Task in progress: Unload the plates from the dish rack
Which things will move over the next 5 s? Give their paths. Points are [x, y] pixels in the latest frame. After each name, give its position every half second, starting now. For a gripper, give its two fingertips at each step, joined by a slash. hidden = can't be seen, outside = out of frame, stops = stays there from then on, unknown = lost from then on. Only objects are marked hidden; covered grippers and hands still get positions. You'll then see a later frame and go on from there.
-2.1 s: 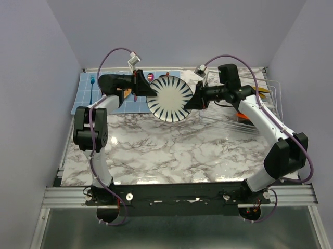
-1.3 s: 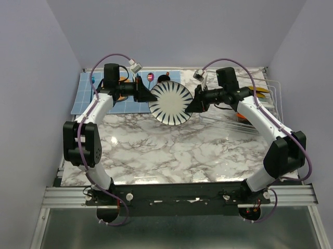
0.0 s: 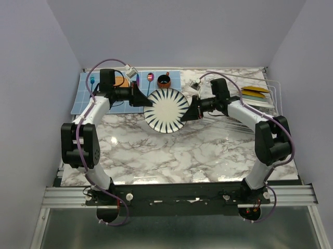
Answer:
blue-striped white plate: [166, 110] [166, 113] [166, 114] [165, 116] [163, 119] [156, 121] [127, 124] [128, 126] [129, 130] [132, 132] [131, 129]
robot's left gripper: [151, 101]/[152, 102] [151, 104]/[151, 104] [151, 106]/[151, 107] [149, 105]/[150, 106] [146, 113]/[147, 114] [142, 114]/[142, 115] [120, 111]/[121, 112] [121, 111]/[121, 112] [121, 114]/[122, 115] [124, 118]/[125, 118] [121, 115]/[122, 116]
robot's right gripper: [182, 120]/[182, 120] [182, 122]/[182, 122] [182, 123]/[182, 123] [181, 122]/[181, 122] [179, 127]/[179, 127] [178, 127]/[177, 126] [187, 130]/[187, 129] [188, 126]/[188, 124] [188, 109]/[189, 105] [189, 110]/[190, 106] [190, 117]/[191, 113]

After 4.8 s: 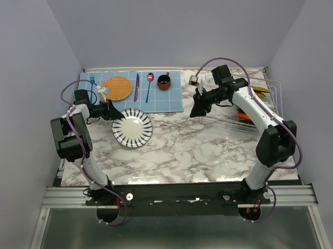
blue-striped white plate: [132, 128] [129, 131] [126, 133] [118, 135] [118, 136] [114, 137] [109, 138] [107, 139] stops
robot's left gripper: [123, 115]/[123, 115] [117, 118]/[118, 118] [112, 124]/[114, 125] [103, 129]/[104, 129] [101, 129]/[102, 129] [97, 134]/[97, 134] [91, 131]/[91, 131] [91, 129]/[91, 129] [89, 129]/[93, 131] [88, 123]/[97, 126] [106, 112]/[118, 120]
robot's right gripper: [190, 116]/[191, 112] [191, 118]/[192, 115] [193, 122]/[194, 118] [192, 123]/[194, 119] [193, 124]/[194, 120] [193, 124]/[194, 120] [192, 124]/[193, 120] [192, 123]/[194, 119] [193, 124]/[194, 120] [196, 119]/[198, 115] [226, 94]/[231, 89]

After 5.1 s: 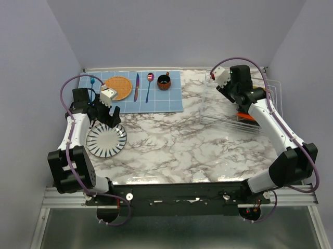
watermelon-patterned plate: [255, 104] [255, 104] [255, 104] [255, 104] [256, 103] [256, 102] [262, 98] [257, 94] [249, 91] [241, 87] [214, 100]
robot's left gripper: [108, 112]/[121, 120] [110, 112]/[122, 121] [110, 112]/[122, 121] [111, 114]/[123, 122] [111, 115]/[123, 123] [111, 116]/[123, 124] [111, 115]/[123, 123] [112, 116]/[124, 124] [112, 115]/[124, 123] [113, 115]/[125, 122] [119, 106]/[132, 113]
robot's right gripper: [232, 94]/[237, 88] [248, 111]/[254, 101] [254, 111]/[258, 102] [254, 107]/[257, 101] [256, 100]/[257, 98] [259, 99]/[259, 97] [267, 93]/[267, 91] [271, 87]/[271, 86] [269, 84]/[270, 83] [257, 82]/[258, 81] [221, 102]/[222, 101]

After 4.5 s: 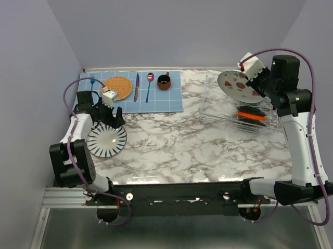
watermelon-patterned plate: [241, 87] [214, 100] [187, 114] [180, 119] [185, 115] [181, 110] [179, 107] [178, 105] [176, 103] [175, 104] [176, 106]
robot's left gripper: [113, 115]/[125, 122] [119, 106]/[132, 113] [136, 98]/[143, 106] [145, 102]/[150, 112] [144, 103]/[149, 114] [146, 103]/[151, 113] [154, 101]/[157, 110] [159, 97]/[161, 104] [163, 98]/[163, 99] [162, 99]/[163, 100] [162, 104]/[162, 105]
robot's right gripper: [257, 82]/[258, 81] [221, 102]/[222, 101] [203, 106]/[204, 105] [195, 111]/[196, 110] [202, 109]/[202, 109] [196, 106]/[197, 106] [196, 103]/[196, 103] [196, 101]/[196, 101] [193, 98]/[193, 98] stops

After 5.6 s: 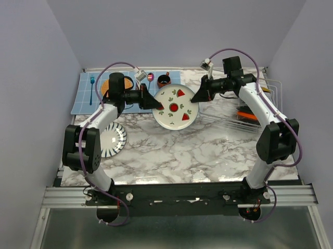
watermelon-patterned plate: [175, 107] [174, 107] [171, 106] [168, 106] [166, 106] [164, 106] [159, 113] [152, 121] [144, 122] [131, 122] [124, 123]
robot's left gripper: [162, 104]/[163, 105] [160, 103]/[161, 104] [156, 103]/[157, 104] [154, 103]/[155, 103] [153, 103]/[153, 104] [151, 102]/[151, 103] [151, 103]/[152, 104] [151, 104]/[152, 105] [145, 105]/[145, 106] [129, 104]/[130, 105] [122, 108]/[122, 109]
robot's right gripper: [192, 100]/[192, 100] [191, 100]/[191, 100] [188, 100]/[188, 100] [186, 100]/[186, 99] [185, 102]/[185, 102] [187, 103]/[188, 101] [192, 107]/[193, 105] [192, 107]/[194, 106] [194, 108]/[196, 106] [195, 114]/[197, 112] [195, 114]/[197, 112]

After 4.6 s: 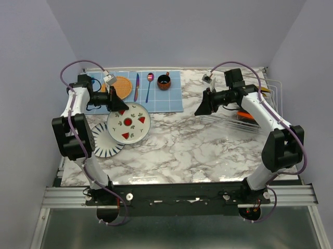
watermelon-patterned plate: [129, 123] [122, 123] [116, 123] [111, 123] [112, 123] [115, 121] [116, 112] [118, 113] [116, 117] [111, 121] [104, 127]
robot's left gripper: [128, 106]/[129, 107] [120, 106]/[121, 107] [116, 106]/[117, 107] [110, 107]/[111, 108] [110, 108]/[111, 108] [116, 104]/[117, 105] [115, 95]/[116, 96] [118, 94]/[118, 95] [116, 100]/[117, 101] [105, 104]/[106, 105] [102, 111]/[103, 111]

